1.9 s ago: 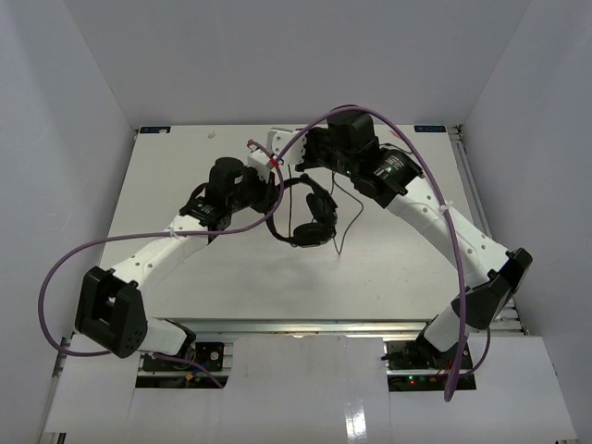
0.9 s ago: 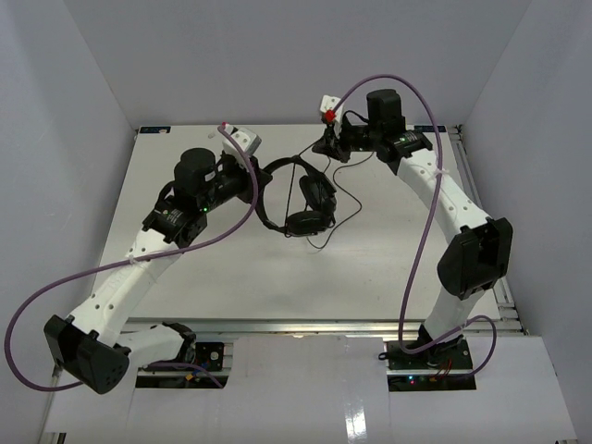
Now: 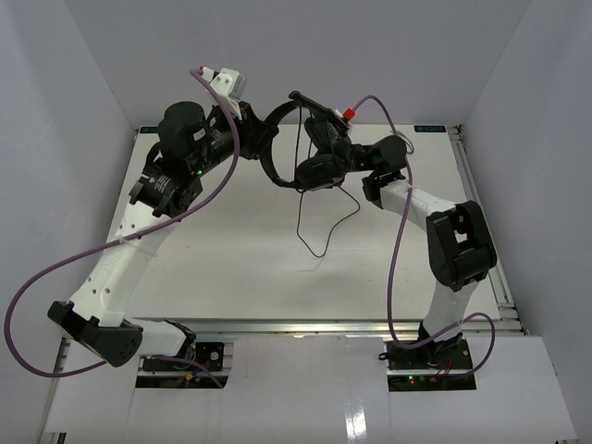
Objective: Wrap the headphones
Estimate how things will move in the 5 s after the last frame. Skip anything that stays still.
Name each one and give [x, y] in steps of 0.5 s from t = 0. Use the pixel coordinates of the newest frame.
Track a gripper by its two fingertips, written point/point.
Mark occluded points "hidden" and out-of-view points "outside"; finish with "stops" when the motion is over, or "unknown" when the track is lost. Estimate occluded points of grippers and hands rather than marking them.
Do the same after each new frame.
black wired headphones: [307, 144] [308, 122] [298, 83] [288, 68] [268, 80] [268, 136] [275, 195] [290, 213] [290, 213] [293, 215] [293, 209]
robot's left gripper: [275, 126]/[278, 128] [272, 108]/[276, 109] [248, 68]/[252, 69] [235, 59]/[239, 59] [214, 70]/[218, 70] [227, 130]/[230, 131] [247, 181]/[250, 182] [264, 193]/[267, 194] [264, 189]/[267, 191] [269, 192]/[272, 194] [269, 186]/[271, 188]
robot's right gripper: [295, 183]/[294, 180] [268, 195]/[264, 190] [278, 234]/[275, 229] [284, 251]/[283, 248] [284, 239]/[284, 239] [296, 197]/[296, 196] [300, 165]/[300, 165] [295, 150]/[296, 150] [302, 149]/[302, 148] [294, 139]/[294, 139] [302, 151]/[302, 151]

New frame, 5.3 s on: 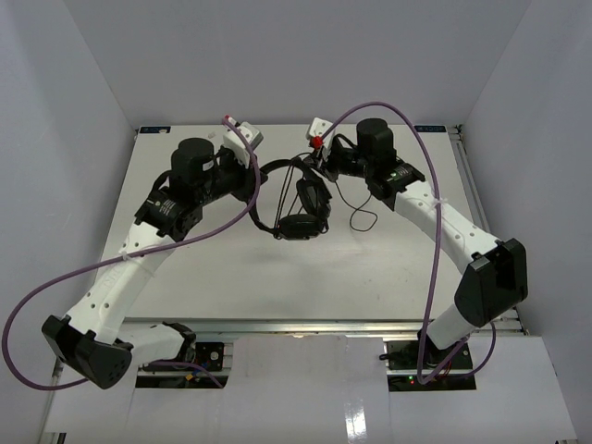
black wired headphones: [292, 201] [297, 156] [298, 108] [284, 70] [271, 74] [263, 137] [267, 185] [283, 215] [282, 217] [288, 207] [307, 146]
robot's left gripper: [265, 173]/[268, 175] [267, 132]/[270, 134] [256, 87]/[260, 88] [232, 63]/[236, 63] [208, 52]/[212, 52] [210, 114]/[214, 114] [234, 175]/[237, 176] [255, 195]/[257, 197] [252, 191]/[254, 193] [261, 179]/[264, 181] [277, 123]/[280, 125]
robot's right gripper: [303, 162]/[303, 161] [293, 187]/[293, 186] [282, 221]/[282, 219] [282, 230]/[281, 228] [280, 239]/[279, 238] [282, 220]/[282, 220] [301, 159]/[301, 159] [295, 140]/[295, 140] [307, 133]/[307, 133] [298, 157]/[298, 157] [284, 208]/[284, 207]

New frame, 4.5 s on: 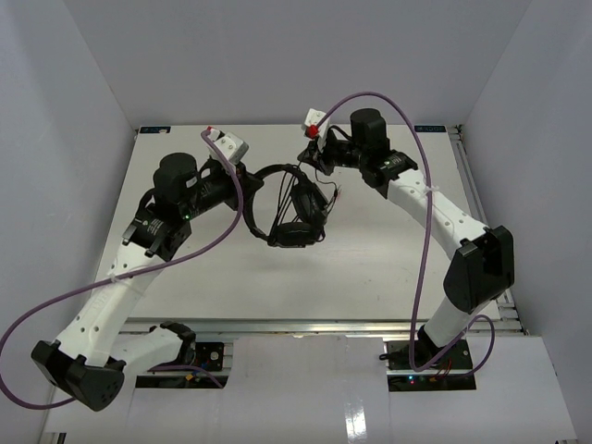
black wired headphones: [288, 207] [307, 146] [294, 87] [284, 63] [272, 119] [273, 179] [288, 215] [289, 223] [292, 223] stops
robot's left gripper: [261, 179]/[264, 181] [277, 123]/[280, 125] [254, 67]/[257, 67] [232, 55]/[236, 55] [220, 95]/[224, 95] [241, 171]/[244, 172] [264, 198]/[267, 199] [267, 206]/[269, 208] [273, 201]/[275, 203] [277, 203]/[279, 205] [275, 198]/[277, 200]
robot's right gripper: [298, 157]/[298, 157] [284, 208]/[284, 207] [275, 229]/[274, 228] [275, 232]/[275, 232] [272, 208]/[272, 207] [294, 185]/[294, 185] [302, 163]/[302, 163] [297, 165]/[297, 163] [300, 165]/[300, 163] [293, 166]/[293, 163] [297, 165]/[297, 162]

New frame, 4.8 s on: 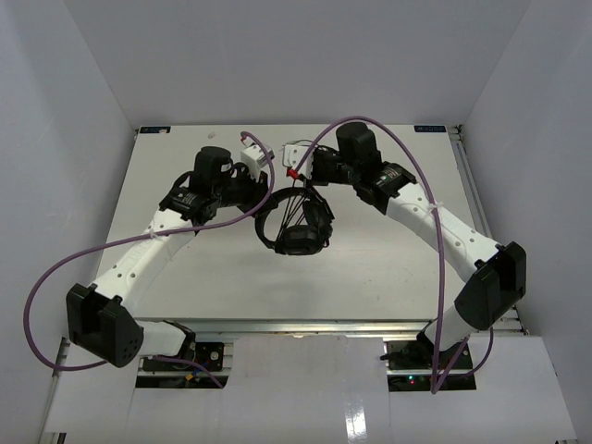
black wired headphones: [296, 222] [294, 219] [291, 216] [287, 206] [285, 203] [283, 200] [284, 197] [288, 202] [295, 209] stops
robot's left gripper: [276, 203]/[278, 204] [275, 194]/[277, 196] [270, 193]/[272, 195] [262, 181]/[265, 183] [260, 179]/[263, 181] [258, 176]/[260, 178] [257, 175]/[260, 177] [258, 181]/[261, 182] [270, 194]/[272, 195] [271, 198]/[273, 199] [263, 196]/[282, 202]
robot's right gripper: [293, 167]/[293, 165] [300, 165]/[301, 161] [301, 174]/[301, 171] [306, 183]/[306, 182] [313, 179]/[313, 178] [309, 193]/[311, 184] [313, 207]/[322, 181] [339, 198]/[356, 174] [350, 213]/[367, 187] [357, 214]/[376, 189] [359, 215]/[378, 191]

